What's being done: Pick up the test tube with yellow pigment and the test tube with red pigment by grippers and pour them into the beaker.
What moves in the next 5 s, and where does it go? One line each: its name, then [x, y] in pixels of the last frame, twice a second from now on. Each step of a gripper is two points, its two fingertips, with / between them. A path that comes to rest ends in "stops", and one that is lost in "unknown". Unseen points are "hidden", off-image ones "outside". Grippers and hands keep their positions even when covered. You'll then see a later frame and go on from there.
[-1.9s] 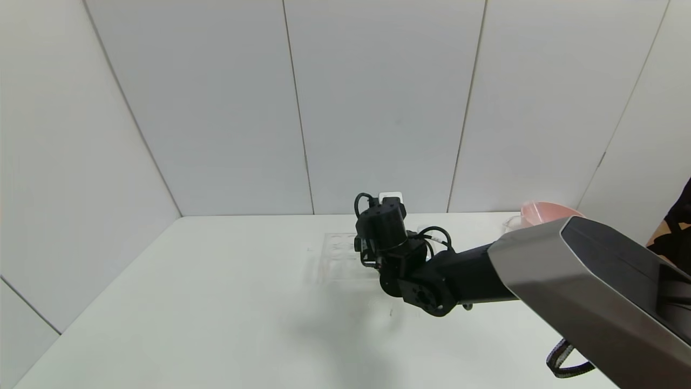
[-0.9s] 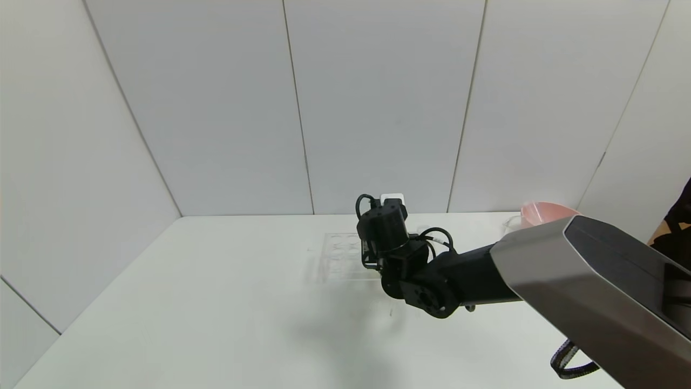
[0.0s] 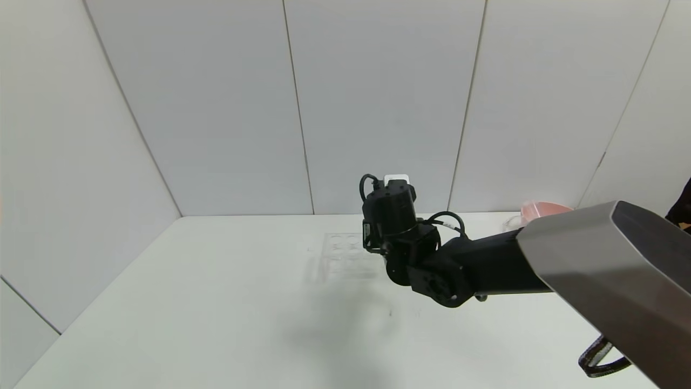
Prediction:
test tube with yellow pigment: hidden hidden [392, 230] [413, 254] [485, 246] [552, 245] [592, 236] [608, 227] [613, 220] [605, 215] [593, 210]
robot's right gripper: [382, 219]/[395, 219] [382, 204]/[397, 203] [383, 211]/[398, 210] [394, 244]/[409, 239] [460, 235]/[471, 229] [536, 232]/[542, 225] [574, 223]/[579, 216] [587, 216]/[592, 208] [590, 216]/[594, 207] [580, 215]/[585, 205] [567, 205]/[570, 194]

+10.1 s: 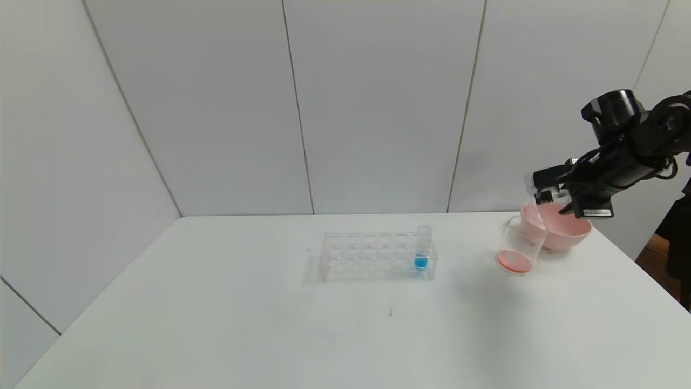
test tube with yellow pigment: [583, 198] [586, 197] [586, 197] [584, 196] [589, 194] [592, 193] [595, 192] [598, 191] [590, 193] [580, 195] [569, 197]
robot's right gripper: [562, 211]/[559, 198] [565, 211]/[563, 198] [566, 211]/[563, 197] [567, 209]/[563, 196] [571, 208]/[567, 194] [575, 208]/[571, 194] [579, 210]/[574, 196] [578, 209]/[573, 195] [581, 209]/[576, 194] [582, 207]/[577, 193] [551, 209]/[550, 195]

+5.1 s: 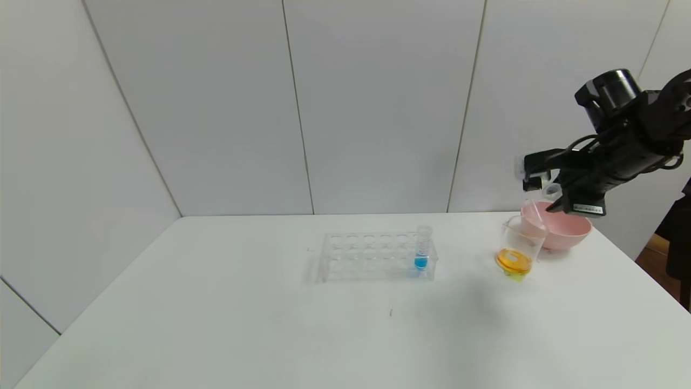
test tube with yellow pigment: [568, 198] [555, 165] [550, 138] [600, 142] [612, 162] [592, 176] [573, 189] [568, 198] [567, 205] [560, 216] [546, 220]
robot's right gripper: [545, 209]/[545, 195] [516, 179]/[524, 171] [536, 114]/[549, 114] [594, 124]/[609, 125] [605, 147]/[619, 150] [582, 161]/[595, 165] [564, 173]/[576, 175] [563, 185]/[575, 188] [562, 188]/[575, 190] [556, 187]/[582, 191] [552, 185]/[588, 192]

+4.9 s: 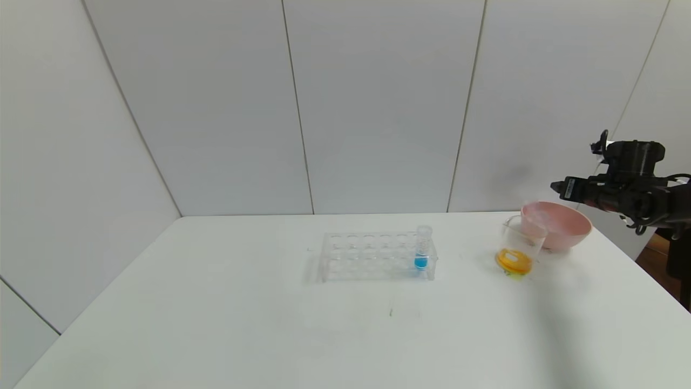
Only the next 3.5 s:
robot's right gripper: [553, 186]/[587, 192] [541, 179]/[579, 185] [513, 170]/[553, 178] [522, 161]/[568, 168] [593, 144]/[652, 151] outside outside outside

